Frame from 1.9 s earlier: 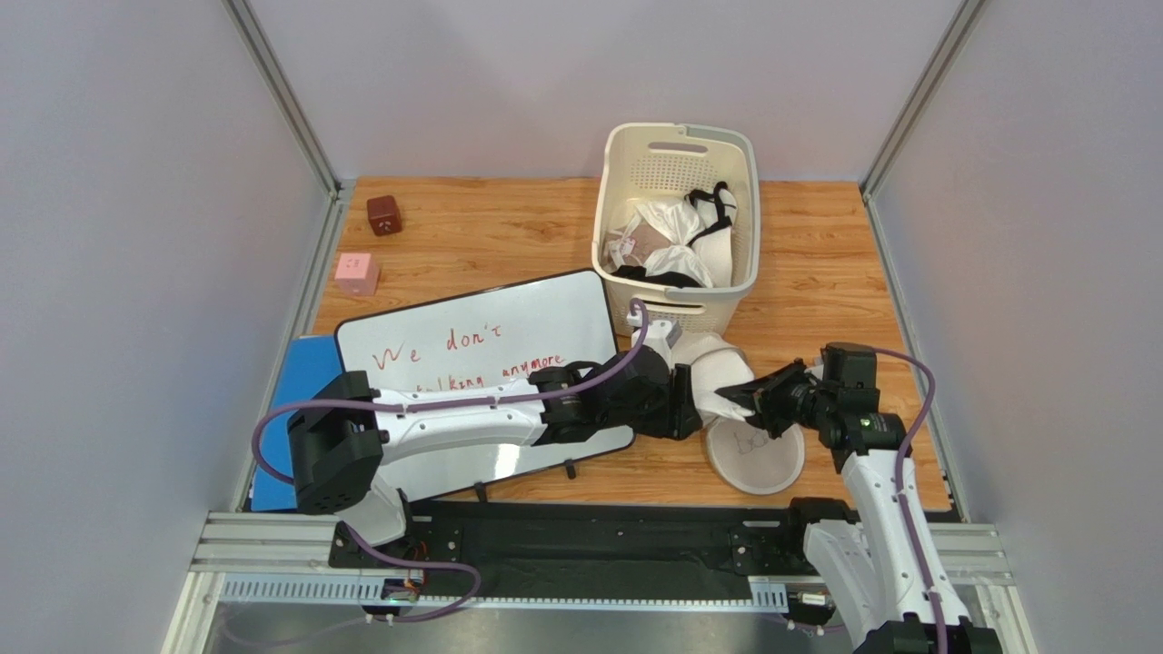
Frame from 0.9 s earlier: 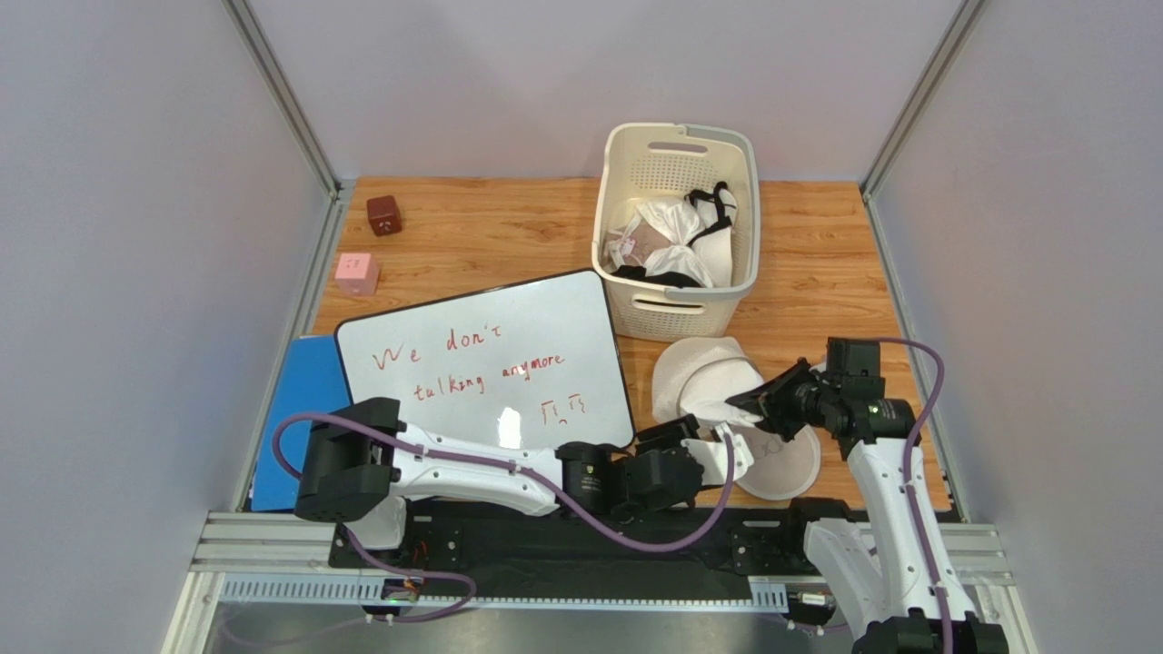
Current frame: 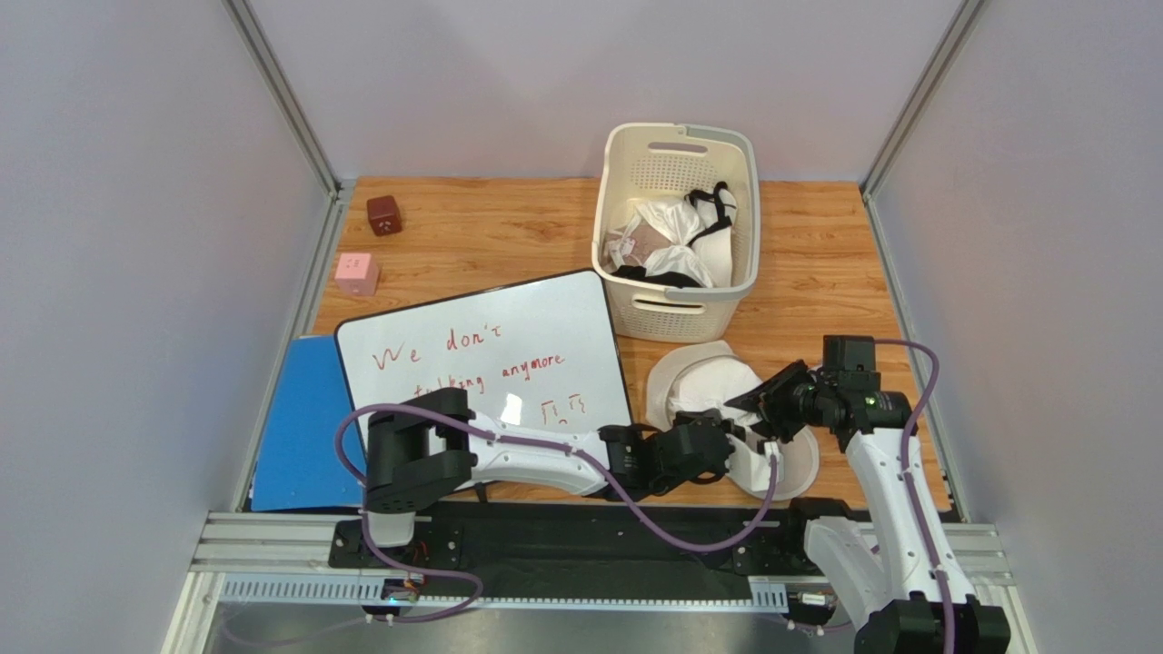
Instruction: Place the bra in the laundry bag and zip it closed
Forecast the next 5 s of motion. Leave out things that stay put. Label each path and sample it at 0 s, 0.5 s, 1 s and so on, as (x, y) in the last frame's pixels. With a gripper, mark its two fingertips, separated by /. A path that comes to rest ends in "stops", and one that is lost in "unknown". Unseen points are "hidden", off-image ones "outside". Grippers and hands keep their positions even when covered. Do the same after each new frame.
white mesh laundry bag: (732, 418) (729, 416) (729, 414) (727, 414) (726, 412) (720, 399) (724, 391) (731, 388) stops
white bra: (714, 392) (705, 374) (709, 371) (707, 369) (707, 369) (707, 370) (711, 365) (715, 365) (723, 373) (723, 377) (722, 388)
robot's left gripper: (716, 414)/(716, 414) (700, 393)/(700, 393) (704, 385)/(704, 385) (700, 384)/(700, 384) (700, 385)/(700, 385) (697, 386)/(697, 386) (708, 375)/(708, 375) (706, 384)/(706, 384) (704, 392)/(706, 409) (701, 382)/(706, 419) (686, 393)/(686, 393)
robot's right gripper: (727, 406)/(731, 415) (746, 364)/(776, 409) (787, 414)/(808, 447) (796, 447)/(813, 473) (789, 446)/(803, 465) (797, 440)/(797, 440) (797, 422)/(797, 422) (801, 385)/(801, 385) stops

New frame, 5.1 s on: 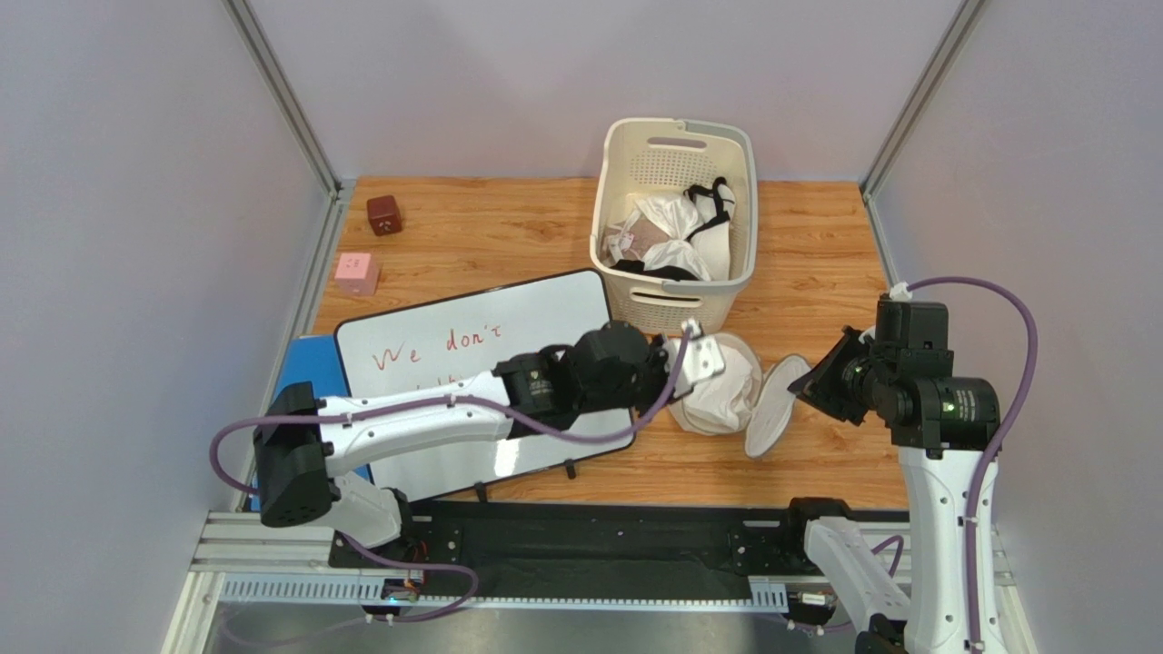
robot's left gripper: (692, 385)/(692, 385) (726, 379)/(726, 379) (728, 394)/(728, 394) (723, 401)/(723, 401) (701, 366)/(710, 371) (710, 401)/(727, 432) (742, 411)/(760, 443) (703, 403)/(720, 433) (661, 354)/(688, 367) (658, 370)/(675, 376) (685, 370)/(685, 370)

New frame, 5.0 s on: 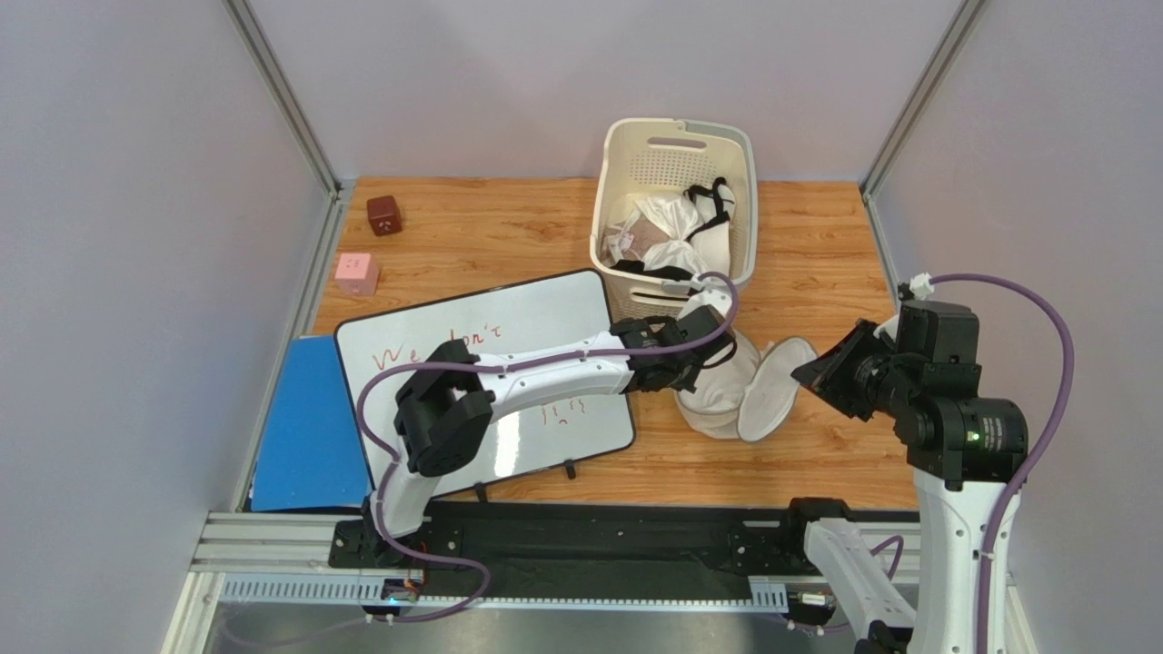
robot's left gripper: (682, 371)/(682, 371) (692, 360)/(692, 360) (683, 378)/(683, 378) (679, 358)/(687, 363) (723, 406)/(723, 406) (711, 403)/(718, 408) (694, 374)/(717, 401) (745, 404)/(765, 439) (758, 402)/(758, 402) (718, 374)/(718, 374) (732, 380)/(732, 380)
robot's right gripper: (800, 374)/(800, 374) (809, 370)/(809, 370) (809, 376)/(809, 376) (803, 378)/(803, 378) (802, 364)/(802, 364) (802, 360)/(802, 360) (799, 367)/(799, 367) (798, 367)/(798, 367) (787, 365)/(799, 375) (753, 393)/(793, 422) (725, 401)/(759, 430)

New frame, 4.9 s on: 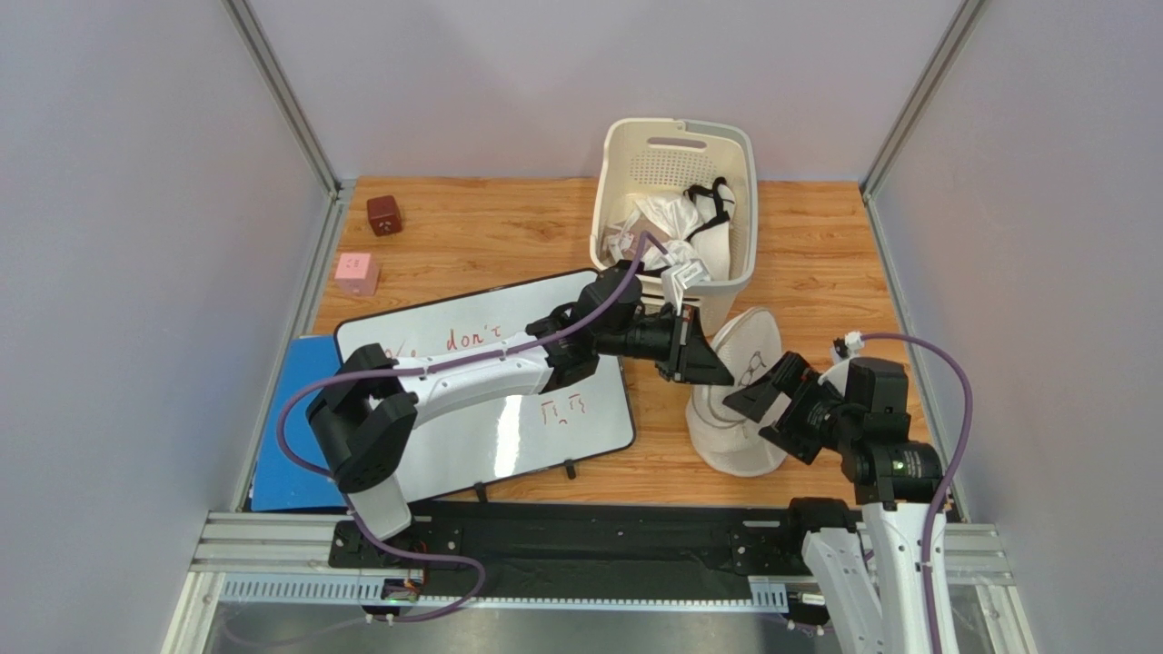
white mesh laundry bag: (740, 394) (734, 401) (729, 396) (727, 396) (728, 407) (730, 416) (734, 421) (730, 421) (729, 416) (742, 436) (738, 425)
robot's left gripper: (732, 380)/(732, 380) (728, 387)/(728, 387) (723, 386)/(723, 386) (723, 387)/(723, 387) (661, 371)/(685, 379) (692, 414)/(699, 420) (705, 420)/(729, 443) (713, 427)/(716, 432) (708, 424)/(708, 424) (710, 436)/(710, 436) (688, 403)/(703, 432)
robot's right gripper: (726, 400)/(760, 429) (728, 399)/(756, 433) (735, 412)/(748, 433) (742, 417)/(742, 418) (751, 424)/(751, 424) (758, 426)/(758, 426) (756, 421)/(756, 421) (747, 422)/(747, 422) (739, 409)/(766, 444) (739, 399)/(763, 421) (752, 409)/(752, 409)

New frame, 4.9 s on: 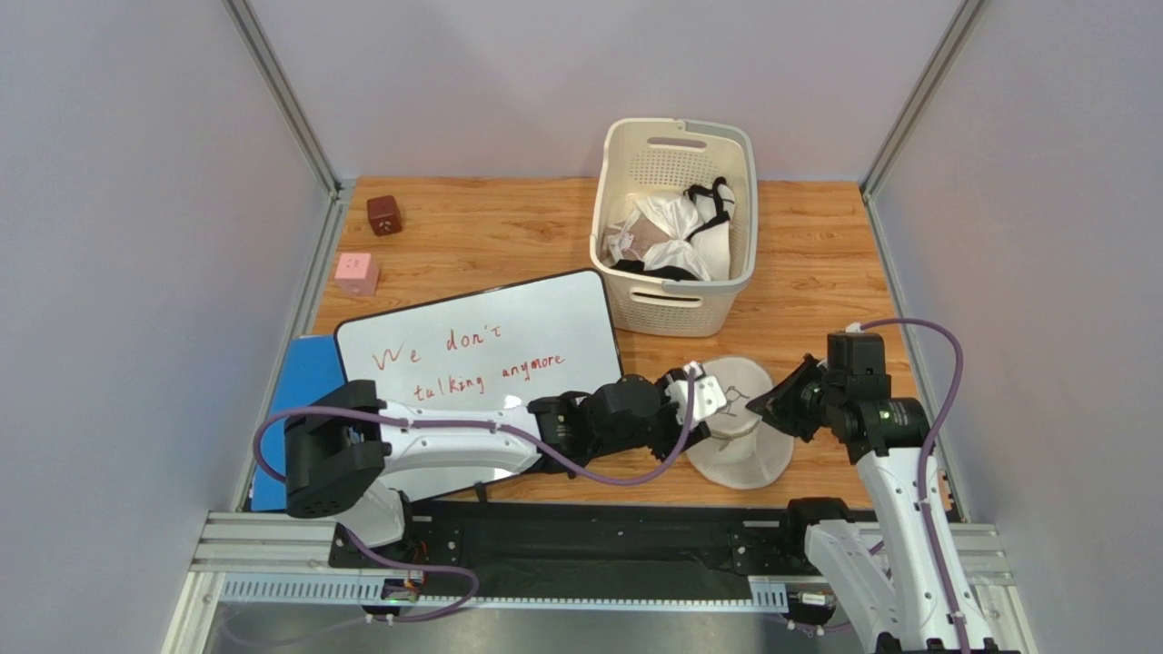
robot's left gripper: (691, 405)/(704, 433) (709, 428)/(723, 442) (719, 439)/(739, 454) (722, 445)/(737, 454) (706, 436)/(706, 436) (674, 442)/(674, 442) (712, 447)/(729, 463) (699, 426)/(720, 442) (696, 431)/(711, 442) (702, 425)/(702, 425) (686, 424)/(686, 424)

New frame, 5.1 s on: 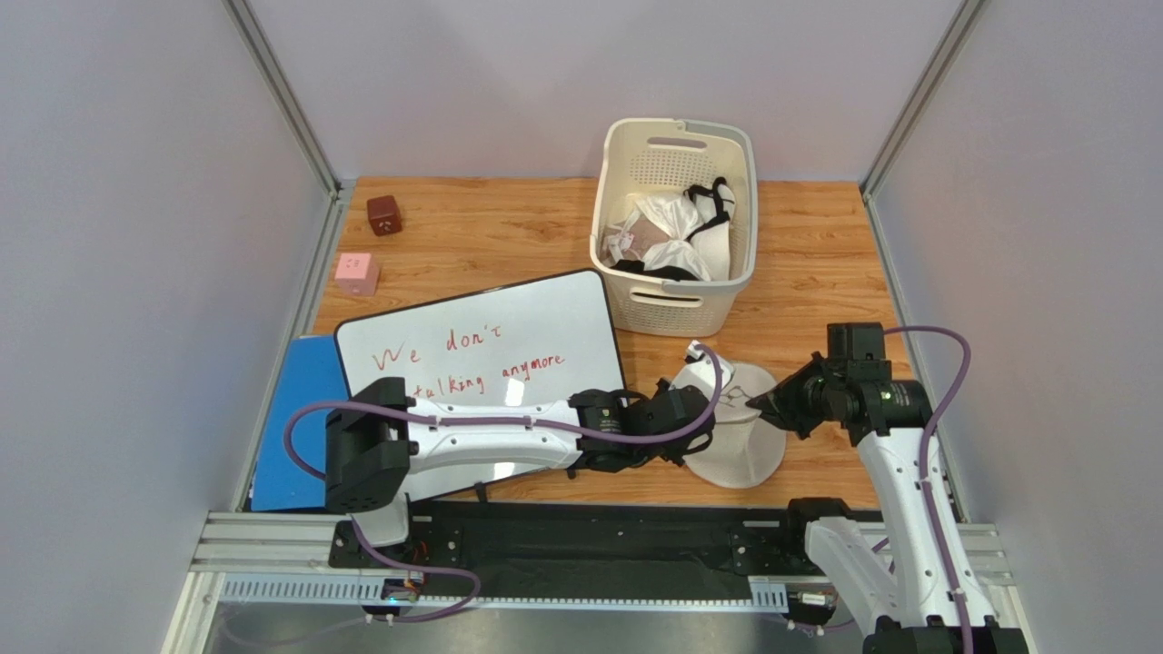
white mesh laundry bag: (732, 425) (746, 432) (746, 428) (742, 424) (741, 421) (733, 417) (702, 440) (698, 443) (700, 443) (721, 422) (702, 434)
robot's left gripper: (684, 428)/(684, 428) (732, 457)/(732, 457) (728, 440)/(728, 440) (729, 441)/(729, 441) (726, 441)/(726, 441) (690, 439)/(690, 439) (726, 452)/(726, 452) (723, 452)/(723, 452) (727, 453)/(727, 453) (696, 441)/(696, 441) (718, 451)/(718, 451)
robot's right gripper: (753, 407)/(753, 407) (749, 379)/(768, 396) (760, 382)/(805, 422) (747, 419)/(768, 443) (756, 427)/(756, 427) (759, 419)/(759, 419) (735, 385)/(759, 402) (730, 418)/(756, 440) (721, 424)/(732, 434) (734, 415)/(734, 415) (727, 406)/(730, 409)

